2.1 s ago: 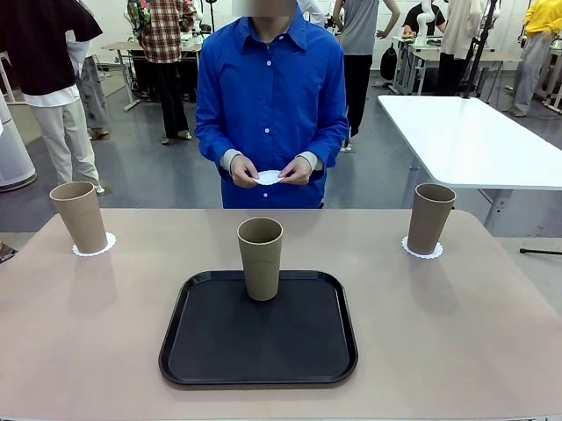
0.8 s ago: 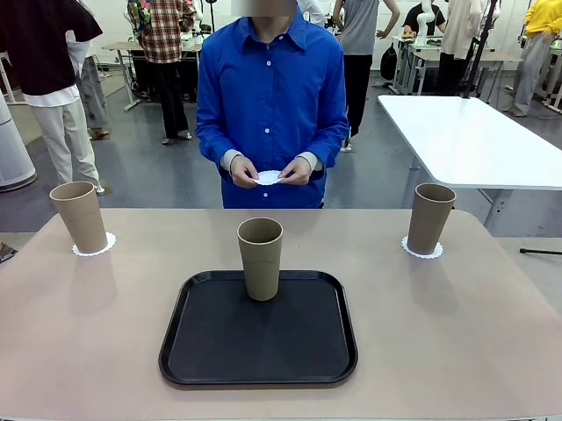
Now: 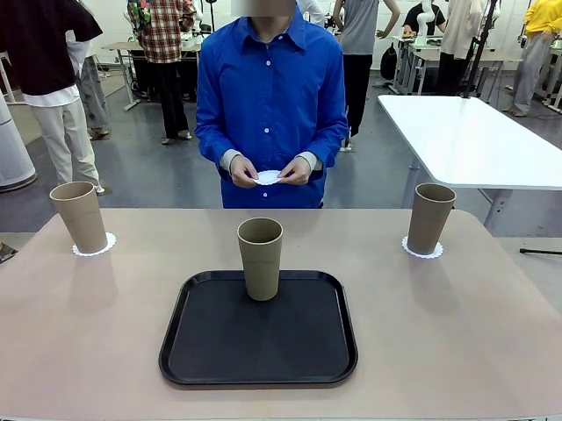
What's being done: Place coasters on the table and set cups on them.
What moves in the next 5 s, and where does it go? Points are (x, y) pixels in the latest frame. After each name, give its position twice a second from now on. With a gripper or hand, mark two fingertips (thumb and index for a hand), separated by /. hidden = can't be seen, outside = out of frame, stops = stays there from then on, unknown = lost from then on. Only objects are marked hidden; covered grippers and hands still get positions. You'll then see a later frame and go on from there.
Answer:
white scalloped paper coaster: (269, 177) (269, 176) (269, 170) (267, 207) (266, 233) (266, 240) stops
hand on the left: (258, 178)/(257, 183) (259, 177)/(258, 182) (259, 166)/(262, 175) (270, 155)/(275, 166) (272, 152)/(279, 164) (269, 156)/(275, 164) (265, 159)/(271, 163) (260, 160)/(265, 163) (263, 165)/(269, 167) (228, 211)/(227, 220) (223, 221)/(220, 232)
hand on the right: (279, 176)/(279, 182) (279, 175)/(280, 181) (284, 171)/(278, 176) (281, 207)/(281, 213) (282, 225)/(284, 231) (291, 223)/(293, 232) outside outside outside outside outside
robot's right gripper: outside outside outside outside outside outside outside outside outside outside (492, 148)/(479, 117)

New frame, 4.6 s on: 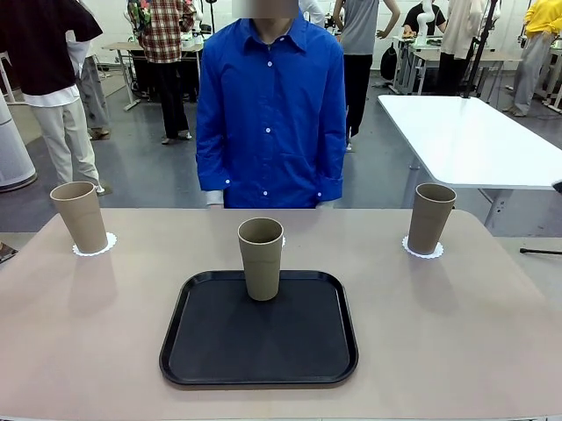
robot's right gripper: outside (472, 146)/(454, 123) (405, 182)/(388, 192) (399, 229)/(394, 244) (399, 224)/(394, 239) (381, 213)/(378, 233) (334, 197)/(328, 220) (327, 219)/(330, 244) (328, 220)/(331, 244) (320, 218)/(323, 243) (304, 244)/(307, 271)

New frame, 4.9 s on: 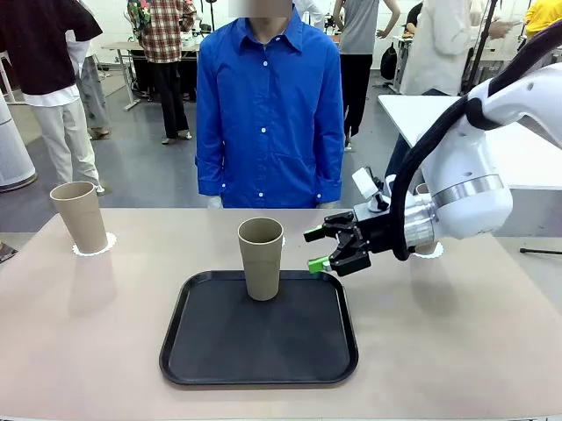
tan cup: (261, 259) (261, 259) (261, 259) (260, 259) (259, 258) (257, 258) (256, 258) (256, 258) (256, 258) (255, 257) (253, 247)
robot's right gripper: (306, 238)/(309, 265) (300, 255)/(304, 280) (286, 250)/(289, 274) (283, 250)/(286, 273) (279, 255)/(282, 277) (270, 260)/(273, 282) (268, 260)/(271, 282) (261, 258)/(265, 279) (254, 259)/(257, 281) (242, 269)/(244, 282) (243, 265)/(247, 284)

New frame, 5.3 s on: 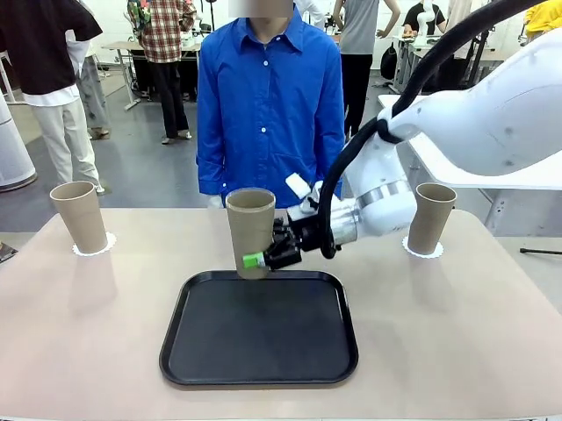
tan cup: (251, 232) (255, 175) (256, 167) (266, 177) (264, 176) (262, 174) (261, 185) (261, 202) (263, 209) stops
robot's right gripper: (238, 245)/(242, 263) (239, 179)/(242, 195) (238, 186)/(242, 202) (256, 189)/(259, 201) (252, 188)/(258, 199) (251, 187)/(256, 198) (250, 191)/(256, 204) (249, 212)/(257, 226) (252, 221)/(260, 236) (255, 218)/(262, 232) (251, 218)/(258, 231)

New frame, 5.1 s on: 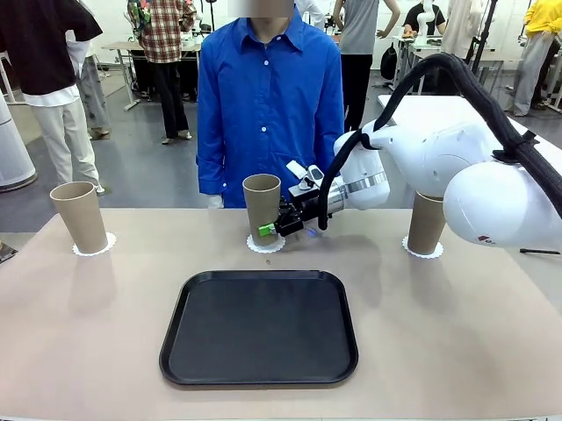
robot's right gripper: (252, 218)/(258, 231) (252, 221)/(259, 234) (252, 223)/(260, 237) (252, 223)/(262, 238) (254, 222)/(265, 236) (255, 221)/(268, 234) (257, 222)/(272, 234) (258, 221)/(271, 233) (257, 218)/(268, 232) (258, 220)/(269, 233) (265, 213)/(276, 226)

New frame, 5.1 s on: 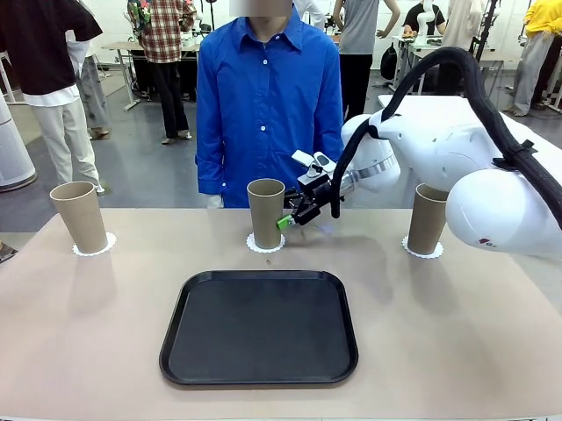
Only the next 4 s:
robot's right gripper: (266, 212)/(278, 225) (278, 205)/(288, 218) (307, 193)/(307, 199) (326, 183)/(311, 186) (342, 176)/(320, 181) (341, 176)/(319, 181) (341, 176)/(319, 181) (350, 173)/(326, 177) (464, 179)/(427, 172)

